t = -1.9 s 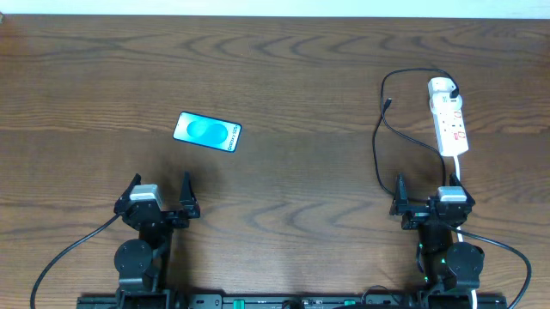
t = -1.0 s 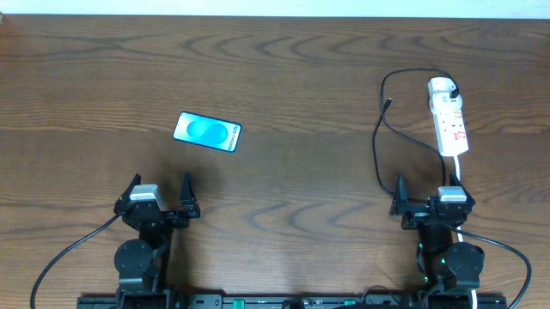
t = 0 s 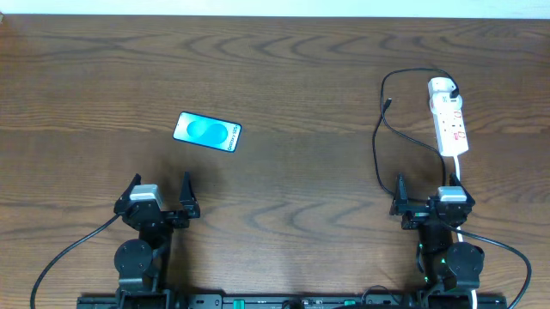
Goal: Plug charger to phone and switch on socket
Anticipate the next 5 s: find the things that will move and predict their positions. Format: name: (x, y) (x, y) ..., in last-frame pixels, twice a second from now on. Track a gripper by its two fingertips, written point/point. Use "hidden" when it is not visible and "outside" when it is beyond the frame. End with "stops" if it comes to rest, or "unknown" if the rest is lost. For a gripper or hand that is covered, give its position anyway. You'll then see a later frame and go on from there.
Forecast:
robot's left gripper: (140, 177)/(186, 174) (140, 177)/(186, 174) (140, 175)/(184, 171) (124, 163)/(172, 158) (114, 125)/(166, 116) (122, 76)/(174, 63) (150, 88)/(201, 80) (157, 81)/(206, 59) (171, 85)/(211, 58) (186, 119)/(210, 87) (181, 127)/(198, 93)

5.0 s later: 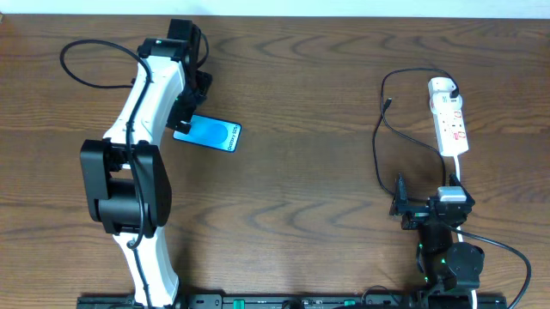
blue-screen smartphone: (207, 131) (207, 131) (207, 132) (207, 132) (211, 138) (214, 144) (222, 145) (240, 150) (274, 158) (284, 157) (289, 155)
robot's left gripper: (181, 127)/(198, 93) (195, 137)/(212, 106) (196, 146)/(214, 117) (198, 148)/(215, 118) (200, 144)/(213, 121) (202, 148)/(221, 129) (210, 152)/(233, 134) (231, 160)/(255, 143) (272, 169)/(295, 152) (284, 168)/(306, 148) (284, 168)/(306, 148)
robot's right gripper: (400, 176)/(448, 174) (400, 176)/(448, 174) (400, 176)/(448, 174) (400, 176)/(448, 174) (400, 176)/(448, 174) (400, 176)/(448, 174) (400, 176)/(448, 174) (400, 176)/(448, 174) (400, 176)/(448, 174) (400, 176)/(448, 174) (377, 184)/(418, 172)

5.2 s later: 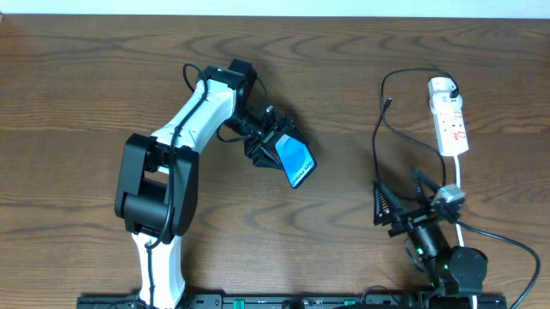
blue-screen smartphone: (290, 154) (292, 147) (292, 147) (292, 147) (292, 147) (292, 147) (292, 147) (292, 147) (294, 146) (305, 142) (313, 140)
robot's left gripper: (285, 166)/(307, 146) (288, 158)/(309, 137) (288, 158)/(309, 137) (288, 158)/(309, 137) (288, 158)/(309, 137) (288, 158)/(309, 137) (288, 158)/(309, 137) (288, 158)/(309, 137) (288, 158)/(309, 137) (259, 144)/(281, 112) (177, 141)/(205, 110)
robot's right gripper: (374, 185)/(410, 173) (394, 168)/(428, 164) (368, 134)/(392, 123) (333, 139)/(355, 144) (310, 153)/(336, 164) (297, 149)/(313, 159) (293, 151)/(304, 157) (294, 154)/(299, 157) (297, 156)/(297, 156) (298, 155)/(298, 155) (313, 142)/(313, 142)

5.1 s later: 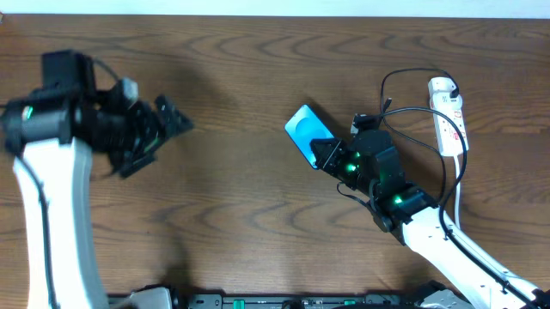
blue-screen smartphone: (315, 140) (283, 126) (279, 123) (303, 147) (304, 141) (293, 147) (282, 154) (273, 159) (272, 159) (268, 159) (265, 159)
robot's left gripper: (159, 151)/(193, 122) (105, 218)/(153, 194) (159, 182)/(183, 158) (217, 175)/(231, 152) (236, 187)/(249, 159) (250, 168)/(263, 144) (258, 162)/(267, 140) (261, 160)/(268, 141) (259, 157)/(265, 140) (264, 160)/(269, 144) (266, 156)/(268, 149)
robot's right gripper: (313, 143)/(313, 143) (289, 134)/(289, 134) (285, 134)/(285, 134) (311, 159)/(311, 159) (312, 150)/(312, 150) (295, 162)/(295, 162) (282, 169)/(282, 169) (280, 167)/(280, 167) (279, 167)/(279, 167) (275, 169)/(275, 169) (274, 168)/(274, 168)

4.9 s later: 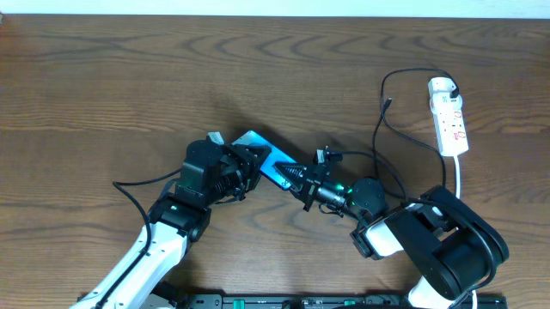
blue-screen smartphone: (266, 160) (264, 158) (263, 157) (257, 157) (240, 162) (241, 147) (253, 135) (278, 148) (301, 166) stops
robot's left gripper: (266, 158)/(269, 148) (266, 154)/(267, 152) (266, 152)/(266, 151) (261, 155)/(261, 153) (237, 163)/(237, 162) (237, 144)/(237, 143) (250, 133)/(250, 132) (278, 135)/(279, 133) (299, 164)/(300, 163) (294, 162)/(294, 161) (295, 165)/(295, 164)
robot's right gripper: (274, 169)/(274, 169) (274, 166)/(274, 166) (275, 164)/(274, 168) (273, 163)/(269, 178) (275, 167)/(283, 173) (300, 157)/(313, 160) (328, 158)/(347, 162) (344, 168)/(365, 174) (348, 180)/(374, 189) (347, 181)/(380, 193) (349, 179)/(368, 186)

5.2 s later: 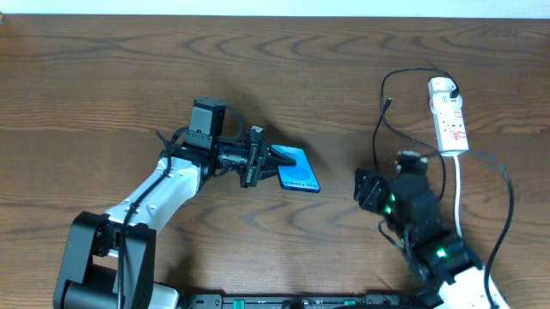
blue-screen smartphone: (296, 168) (296, 168) (296, 168) (296, 168) (296, 168) (296, 168) (296, 168) (296, 168) (296, 168) (296, 163) (296, 155)
black charger cable: (410, 135) (410, 135) (410, 135) (405, 136) (402, 140) (401, 139) (400, 138) (400, 138) (398, 139) (399, 144) (402, 152)
robot's left gripper: (295, 165)/(295, 164) (295, 165)/(295, 164) (295, 165)/(295, 164) (295, 165)/(295, 164) (295, 165)/(295, 163) (295, 165)/(295, 163) (295, 165)/(295, 163) (295, 165)/(295, 163) (295, 165)/(295, 163) (295, 162)/(296, 161) (296, 152)/(296, 151)
robot's right gripper: (356, 173)/(377, 180) (364, 127)/(387, 137) (365, 129)/(386, 139) (356, 130)/(363, 132) (334, 161)/(351, 162) (337, 137)/(360, 141) (340, 126)/(355, 129) (340, 123)/(354, 127) (343, 129)/(343, 129) (345, 141)/(345, 141) (362, 145)/(362, 145)

